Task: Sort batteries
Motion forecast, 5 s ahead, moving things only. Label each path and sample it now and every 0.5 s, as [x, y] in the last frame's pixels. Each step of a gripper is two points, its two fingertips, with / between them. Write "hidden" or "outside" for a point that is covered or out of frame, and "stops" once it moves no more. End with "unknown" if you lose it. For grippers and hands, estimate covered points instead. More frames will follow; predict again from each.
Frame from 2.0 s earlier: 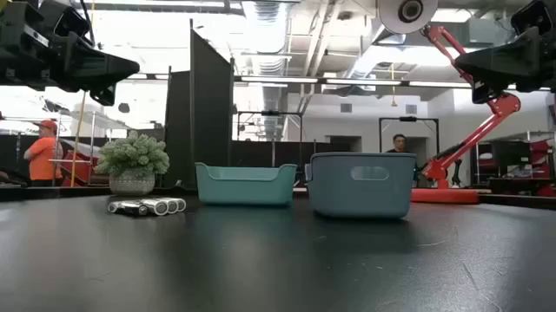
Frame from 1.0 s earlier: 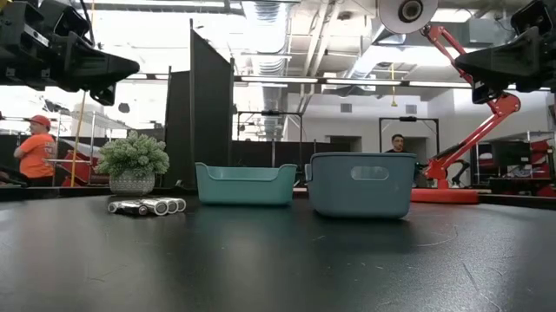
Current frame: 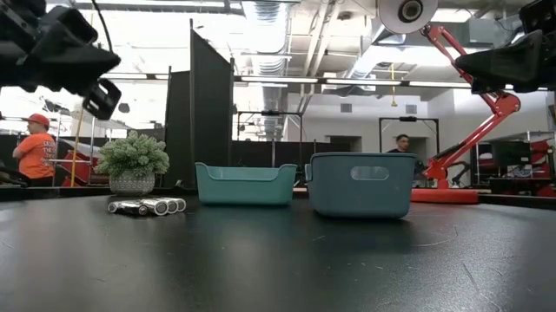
left gripper: [120, 59]/[118, 62] [111, 59]/[137, 82] [109, 144]/[136, 155] [113, 164]/[138, 169] [116, 185]/[140, 182] [118, 204]/[142, 196] stops
right gripper: [454, 61]/[456, 63] [458, 9]/[460, 12] [460, 0]/[465, 0] [456, 4]/[460, 6] [452, 8]/[454, 11] [448, 11]/[450, 16] stops

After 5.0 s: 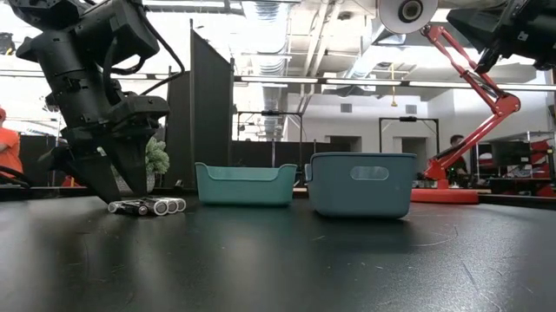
black and silver battery: [126, 205] [126, 205] [126, 205] [125, 205] [122, 205] [117, 206] [110, 206] [105, 206] [102, 206] [102, 206] [118, 201]
left gripper: [117, 207]/[144, 198] [123, 206]/[150, 200] [124, 206]/[151, 200] [120, 207]/[139, 203] [114, 208]/[132, 204] [107, 209]/[126, 206] [101, 209]/[120, 206] [99, 209]/[116, 206] [100, 209]/[112, 206] [104, 209]/[108, 206] [119, 203]/[116, 201]

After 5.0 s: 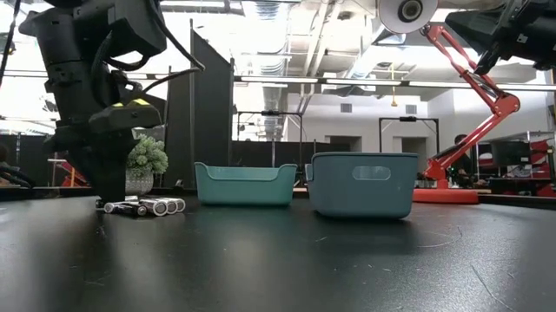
black and silver battery: [116, 204] [149, 159] [206, 110] hidden hidden hidden hidden hidden hidden hidden hidden
left gripper: [116, 206]/[114, 204] [149, 162]/[146, 159] [207, 112]/[205, 108] [217, 122]/[220, 118] [215, 146]/[224, 142] [219, 147]/[230, 140] [195, 130]/[203, 121] [133, 160]/[149, 152] [106, 201]/[137, 190] [103, 210]/[134, 199] [106, 213]/[137, 203]

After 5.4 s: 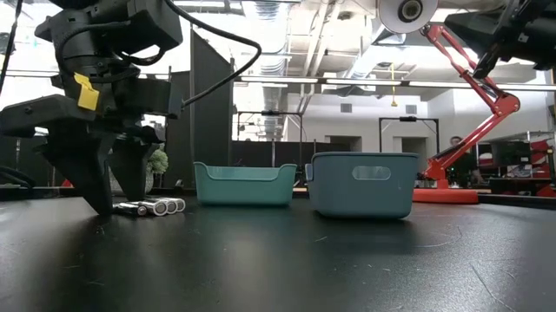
black and silver battery: [119, 207] [119, 207] [119, 207] [119, 207] [120, 196] [164, 121] [209, 102] [219, 139] hidden hidden hidden
left gripper: [108, 216]/[139, 205] [108, 216]/[137, 206] [108, 215]/[134, 206] [109, 215]/[133, 206] [110, 203]/[133, 196] [159, 122]/[172, 120] [208, 105]/[211, 101] [220, 142]/[223, 137] [221, 152]/[225, 145] [222, 127]/[227, 121] [169, 158]/[187, 152]

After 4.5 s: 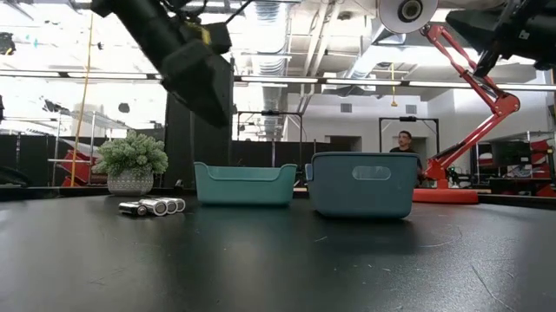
black and silver battery: [133, 209] [133, 209] [133, 209] [133, 209] [133, 209] [133, 209] [131, 209] [129, 209] [125, 210] [117, 212] [112, 212]
large silver battery: [163, 205] [163, 205] [163, 205] [164, 205] [165, 205] [166, 205] [173, 205] [180, 205] [185, 205] stops
large silver battery: [172, 205] [172, 205] [172, 205] [173, 205] [173, 205] [174, 205] [185, 204] [197, 204] [204, 204] stops
left gripper: [222, 127]/[227, 121] [169, 158]/[187, 152] [116, 190]/[147, 184] [107, 203]/[140, 194] [109, 211]/[141, 200] [111, 218]/[142, 205] [110, 218]/[140, 207] [109, 218]/[137, 208] [107, 218]/[133, 209] [108, 219]/[126, 211] [111, 218]/[122, 212]
right gripper: [446, 16]/[447, 20] [440, 24]/[445, 19] [435, 32]/[442, 18] stops

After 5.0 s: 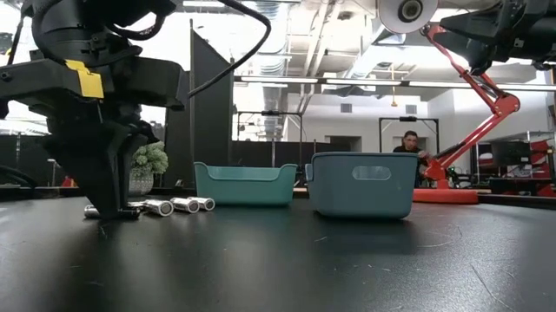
black and silver battery: [112, 212] [151, 127] [211, 88] [220, 131] [225, 158] hidden hidden hidden hidden hidden hidden
left gripper: [111, 218]/[122, 212] [153, 132]/[156, 125] [215, 91]/[219, 85] [225, 127]/[224, 121] [225, 144]/[222, 138] [191, 137]/[192, 132] [151, 161]/[147, 157] [147, 188]/[136, 184] [153, 202]/[134, 197] [151, 208]/[134, 204] [149, 208]/[138, 204]

